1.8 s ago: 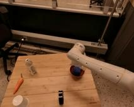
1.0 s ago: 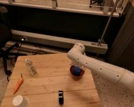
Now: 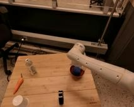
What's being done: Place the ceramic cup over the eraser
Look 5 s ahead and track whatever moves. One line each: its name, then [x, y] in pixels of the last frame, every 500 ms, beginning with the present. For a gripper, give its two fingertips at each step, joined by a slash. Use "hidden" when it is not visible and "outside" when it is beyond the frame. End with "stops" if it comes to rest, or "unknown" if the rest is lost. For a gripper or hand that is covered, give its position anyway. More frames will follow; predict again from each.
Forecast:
white ceramic cup: [21, 102] [21, 102] [21, 102] [21, 102] [21, 102] [21, 102] [21, 102] [21, 102] [22, 101] [29, 93] [45, 82]
robot's right gripper: [82, 69]/[69, 64] [82, 69]/[69, 64] [76, 69]/[61, 66] [64, 71]/[47, 73] [45, 79]/[26, 87] [30, 89]/[10, 103] [25, 92]/[5, 106] [26, 93]/outside [26, 98]/[15, 106] [25, 94]/[23, 94] [44, 79]/[43, 79]

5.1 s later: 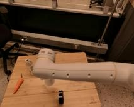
white ceramic cup: [49, 80] [63, 77] hidden hidden [68, 87] [64, 92] hidden hidden hidden [61, 93] [61, 92]
robot's right gripper: [47, 77]/[46, 78] [62, 74]/[61, 74] [66, 81]/[65, 81] [68, 81]/[67, 81] [67, 83]/[66, 83] [65, 87]/[63, 88] [56, 93]/[55, 94] [56, 91]/[55, 91] [57, 92]/[56, 93] [58, 89]/[57, 89] [59, 89]/[58, 89]

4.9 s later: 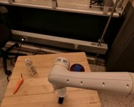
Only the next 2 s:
white ceramic cup: [61, 91] [62, 96] [61, 98] [60, 99] [60, 99]
robot's right gripper: [59, 87]/[58, 88] [60, 92]/[58, 93] [63, 92]/[55, 96] [66, 92]/[49, 100] [66, 91]/[47, 97]

